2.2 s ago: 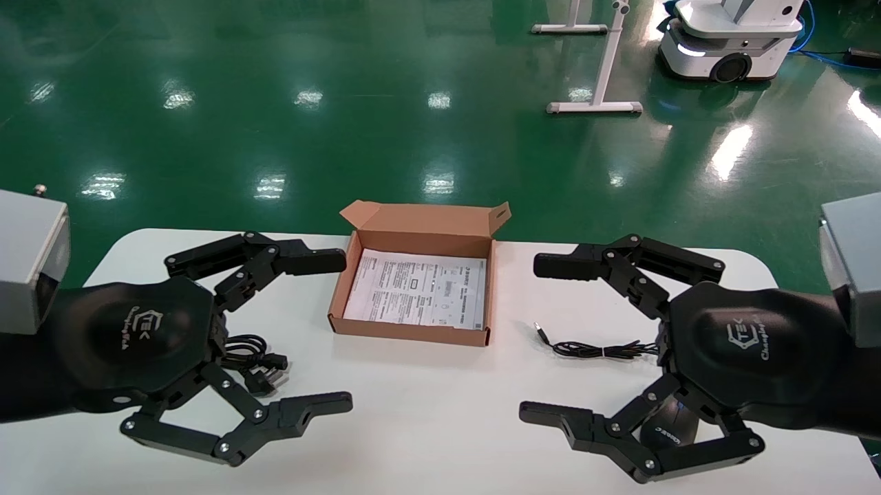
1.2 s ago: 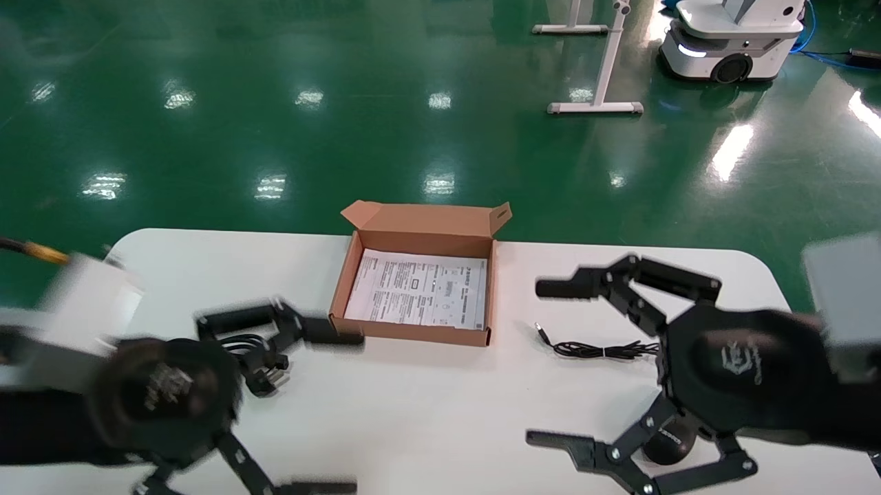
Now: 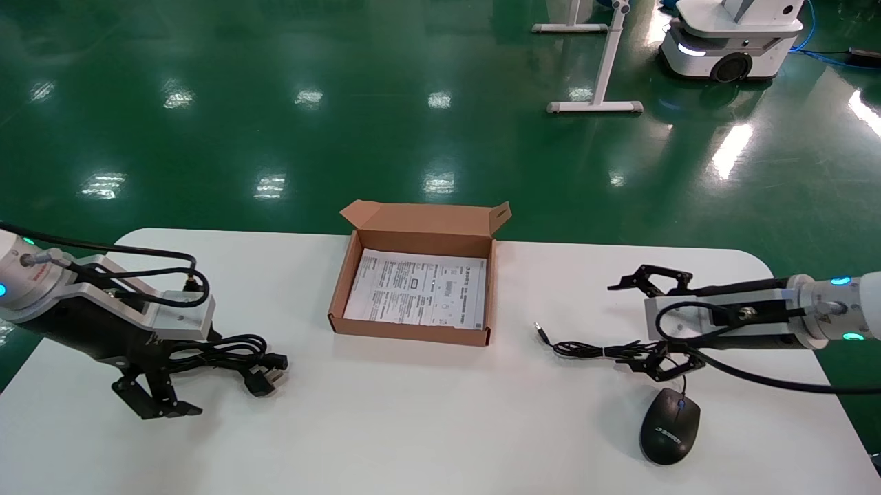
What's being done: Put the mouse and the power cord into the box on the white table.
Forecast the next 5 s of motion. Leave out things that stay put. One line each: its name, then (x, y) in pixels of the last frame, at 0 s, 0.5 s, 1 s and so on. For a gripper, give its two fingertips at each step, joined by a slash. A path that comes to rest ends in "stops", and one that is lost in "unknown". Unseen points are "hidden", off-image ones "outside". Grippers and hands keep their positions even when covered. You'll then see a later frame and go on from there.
black wired mouse: (661, 415) (661, 415) (661, 415) (660, 414) (658, 410) (655, 403) (605, 211) (545, 190) (484, 222) (423, 254) (417, 275)
bundled black power cord: (229, 362) (229, 362) (229, 362) (227, 362) (222, 362) (229, 348) (218, 177) (204, 123) (190, 106) (176, 89) (182, 100)
robot's left gripper: (198, 401)/(218, 343) (211, 384)/(223, 329) (231, 388)/(240, 334) (234, 384)/(242, 339) (239, 373)/(243, 348) (252, 344)/(253, 336) (252, 193)/(251, 186) (244, 57)/(241, 50) (212, 51)/(209, 43) (205, 76)/(202, 68) (210, 90)/(208, 83)
robot's right gripper: (629, 356)/(622, 299) (624, 354)/(616, 299) (623, 358)/(615, 304) (620, 353)/(614, 308) (614, 343)/(611, 319) (612, 320)/(611, 314) (599, 172)/(599, 168) (491, 93)/(492, 89) (421, 140)/(422, 137) (412, 203)/(412, 200) (423, 250)/(423, 247)

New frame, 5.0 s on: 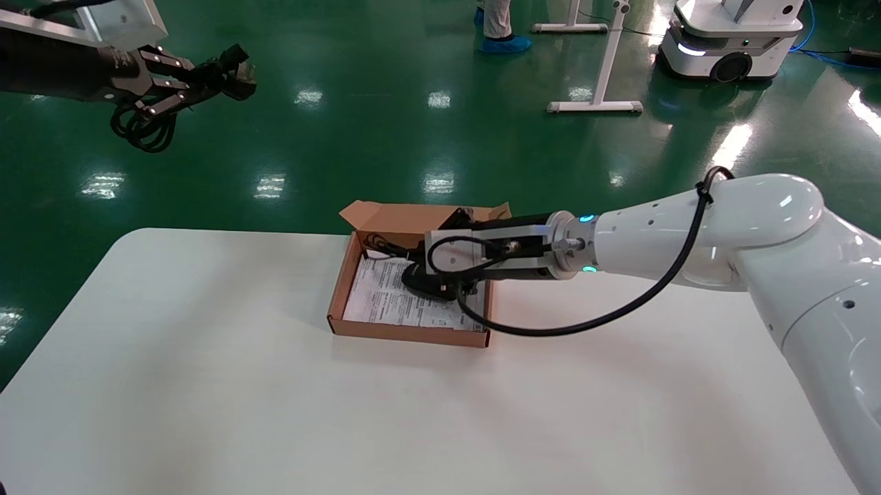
bundled black power cord: (182, 100) (242, 148) (330, 207) (417, 265) (418, 261) (429, 268) stops
robot's left gripper: (210, 90)/(208, 83) (273, 131)/(271, 124) (381, 201)/(381, 195) (426, 248)/(426, 242) (433, 258)/(433, 249) (450, 272)/(448, 246) (444, 280)/(432, 229) (405, 296)/(389, 224) (345, 361)/(340, 259) (325, 399)/(326, 282) (328, 392)/(328, 278)
robot's right gripper: (423, 250)/(423, 247) (446, 239)/(446, 226) (545, 199)/(550, 162) (573, 212)/(581, 158) (574, 214)/(583, 157) (552, 216)/(568, 158) (536, 223)/(559, 161) (536, 251)/(559, 180) (544, 337)/(557, 241) (551, 412)/(555, 292) (550, 396)/(555, 282)

